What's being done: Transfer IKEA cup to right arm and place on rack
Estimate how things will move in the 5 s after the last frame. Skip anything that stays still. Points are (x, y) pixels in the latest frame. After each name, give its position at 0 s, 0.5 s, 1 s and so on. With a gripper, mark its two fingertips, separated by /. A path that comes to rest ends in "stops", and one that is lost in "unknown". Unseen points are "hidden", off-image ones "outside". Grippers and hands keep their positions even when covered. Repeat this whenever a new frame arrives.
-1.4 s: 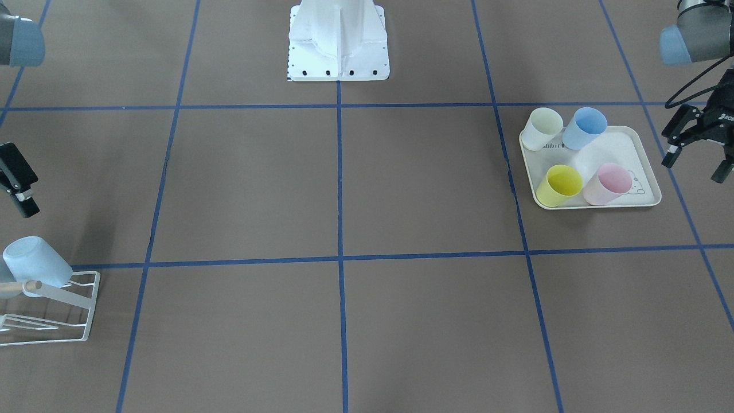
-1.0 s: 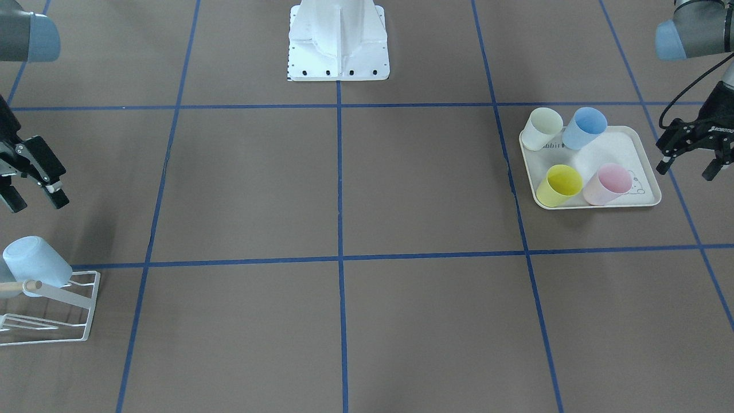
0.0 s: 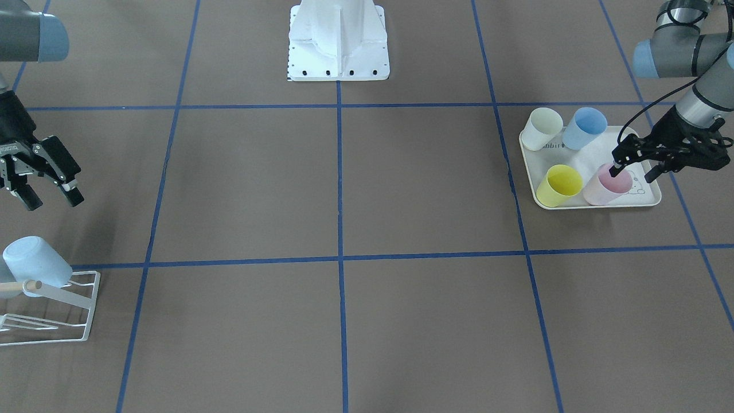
pink cup: (608, 185) (612, 183) (617, 181) (609, 176) (545, 155) (482, 134) (419, 113) (381, 82) (368, 69) (357, 56) (346, 43)
robot's left gripper: (645, 180)/(611, 174) (629, 182)/(613, 179) (624, 179)/(623, 179) (650, 179)/(649, 179) (654, 157)/(652, 157) (545, 139)/(544, 139) (433, 122)/(432, 121) (390, 95)/(390, 94) (372, 78)/(372, 77) (358, 66)/(358, 66) (355, 55)/(356, 54)
robot's right gripper: (76, 204)/(37, 208) (78, 205)/(38, 209) (79, 206)/(39, 210) (85, 207)/(46, 212) (152, 203)/(121, 207) (268, 156)/(248, 163) (320, 84)/(308, 100) (334, 31)/(333, 52) (334, 32)/(337, 51) (337, 37)/(341, 54) (336, 40)/(340, 56)

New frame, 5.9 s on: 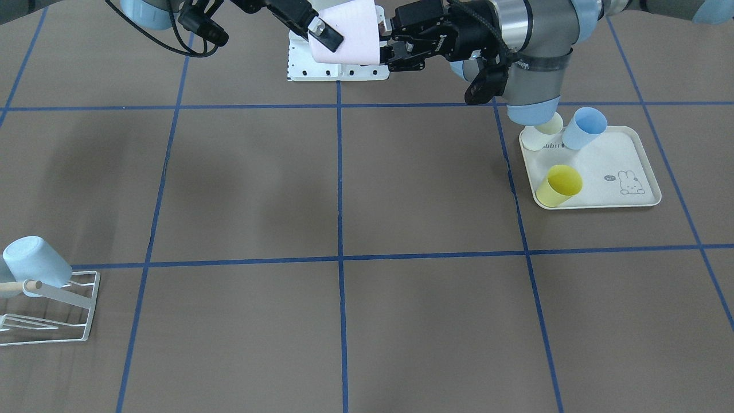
pink cup: (345, 33) (284, 85) (112, 160) hidden hidden hidden hidden hidden hidden hidden hidden
robot's left gripper: (357, 54)/(358, 41) (368, 72)/(372, 40) (379, 90)/(382, 61) (381, 97)/(383, 67) (383, 99)/(386, 71) (385, 97)/(389, 68) (386, 97)/(389, 68) (386, 97)/(390, 68) (419, 116)/(421, 85) (551, 159)/(536, 128) (639, 176)/(612, 155)
robot's right gripper: (339, 47)/(343, 56) (263, 108)/(259, 115) (99, 176)/(86, 178) outside outside outside outside outside outside outside (1, 237)/outside

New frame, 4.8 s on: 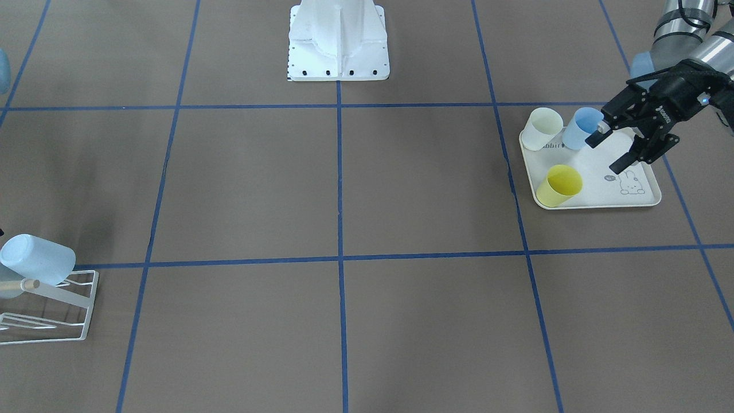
light blue cup: (584, 128) (584, 128) (584, 128) (584, 128) (584, 128) (585, 128) (590, 130) (600, 136) (568, 138) (466, 137) (414, 117)
robot's left gripper: (609, 171)/(587, 146) (668, 175)/(637, 162) (679, 145)/(647, 139) (644, 130)/(613, 126) (620, 127)/(590, 126) (606, 129)/(593, 129) (607, 121)/(606, 121) (629, 121)/(629, 121) (608, 145)/(608, 145) (498, 149)/(498, 149) (420, 117)/(420, 117)
robot's right gripper: outside (9, 235)/outside (26, 236)/outside (35, 234)/outside (37, 232)/outside (38, 232)/outside (40, 230)/outside (46, 229)/(5, 234) (111, 215)/(79, 221) (193, 171)/(173, 179) (260, 106)/(250, 115)

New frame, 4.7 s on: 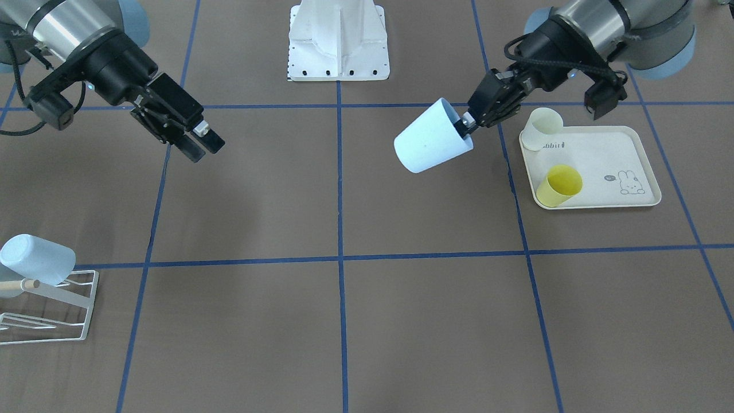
light blue cup: (432, 137) (404, 108) (377, 80) (361, 66) (350, 57) (341, 50) (343, 50) (344, 50) (323, 70) (263, 124) (171, 192)
robot's left gripper: (456, 140)/(456, 140) (416, 110)/(416, 109) (392, 90)/(392, 90) (367, 74)/(367, 73) (358, 67)/(358, 66) (356, 65)/(356, 65) (356, 69)/(356, 64) (363, 77)/(364, 49) (377, 88)/(381, 57) (425, 139)/(430, 115) (459, 157)/(463, 133)
robot's right gripper: (218, 150)/(200, 159) (279, 89)/(273, 98) (325, 59)/(321, 71) (331, 56)/(327, 68) (331, 56)/(328, 68) (332, 59)/(330, 69) (337, 61)/(335, 68) (337, 61)/(336, 67) (331, 68)/(329, 75) (267, 120)/(266, 126) (139, 226)/(117, 225)

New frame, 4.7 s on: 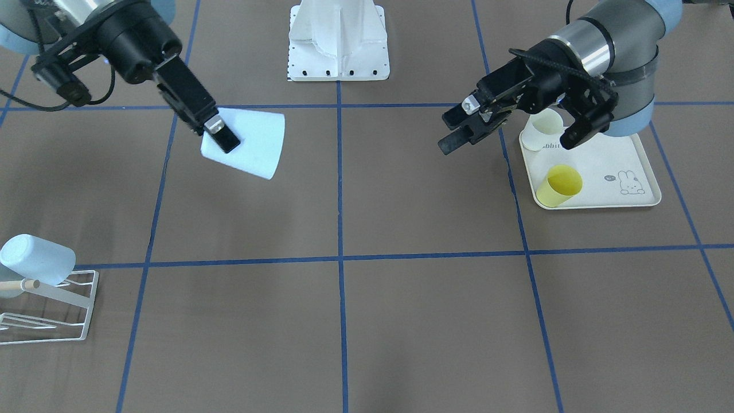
light blue cup: (244, 141) (137, 216) (29, 291) (1, 312) (2, 314) (2, 316) (6, 322) (13, 327) (20, 327) stops
robot's left gripper: (441, 150)/(445, 126) (464, 159)/(468, 135) (474, 161)/(479, 138) (475, 161)/(481, 137) (475, 159)/(481, 135) (475, 157)/(481, 132) (474, 153)/(480, 127) (478, 155)/(484, 130) (524, 167)/(518, 141) (605, 163)/(576, 145) (611, 141)/(578, 133)
robot's right gripper: (229, 153)/(224, 157) (91, 261)/(61, 257) outside outside outside outside outside outside (6, 332)/outside (20, 308)/outside (24, 287)/outside

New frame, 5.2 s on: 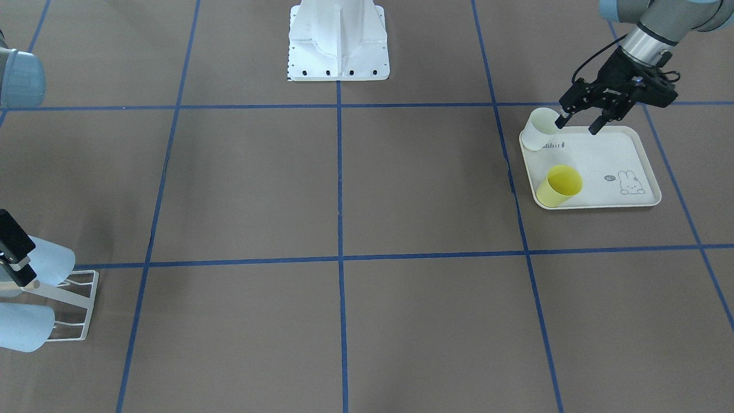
white cup: (541, 128) (541, 128) (545, 127) (552, 124) (559, 121) (550, 120) (526, 120) (498, 120) (457, 118) (428, 107) (412, 87)
robot's left gripper: (589, 133)/(558, 127) (576, 124)/(546, 121) (568, 126)/(543, 123) (560, 128)/(548, 127) (561, 126)/(560, 126) (587, 116)/(587, 116) (568, 125)/(567, 124) (505, 126)/(505, 126) (450, 130)/(450, 129) (433, 119)/(434, 119) (418, 96)/(419, 96)
robot's right gripper: (26, 282)/outside (32, 278)/outside (38, 277)/outside (38, 277)/outside (38, 277)/outside (39, 274)/outside (51, 262)/outside (136, 212)/(96, 213) (242, 125)/(215, 130) (327, 56)/(307, 75) (349, 31)/(334, 58)

